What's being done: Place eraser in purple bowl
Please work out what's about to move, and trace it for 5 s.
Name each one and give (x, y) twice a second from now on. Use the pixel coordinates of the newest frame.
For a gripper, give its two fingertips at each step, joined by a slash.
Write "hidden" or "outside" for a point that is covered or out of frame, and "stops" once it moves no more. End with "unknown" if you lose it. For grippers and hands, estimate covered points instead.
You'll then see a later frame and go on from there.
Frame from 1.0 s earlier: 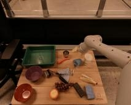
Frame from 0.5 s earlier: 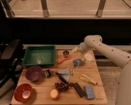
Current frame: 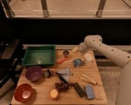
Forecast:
robot's right gripper: (73, 52)/(82, 55) (73, 52)/(82, 55) (73, 52)/(82, 55) (74, 52)/(83, 54) (75, 57)/(85, 58) (76, 67)/(86, 67) (76, 72)/(87, 71) (75, 74)/(86, 73) (74, 83)/(85, 81) (73, 87)/(83, 85) (73, 89)/(81, 87)

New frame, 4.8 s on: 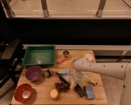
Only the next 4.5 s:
black rectangular eraser: (79, 90) (80, 87) (81, 82) (74, 69) (59, 62) (55, 61) (51, 60) (44, 62) (38, 64) (33, 67)
robot's right gripper: (72, 88)/(82, 86) (76, 87)/(80, 86) (81, 79)/(82, 79) (75, 67)/(76, 66) (59, 59)/(60, 59) (55, 58)/(55, 57) (52, 56)/(53, 56) (37, 56)/(41, 55) (26, 59)/(36, 56) (28, 62)/(38, 60)

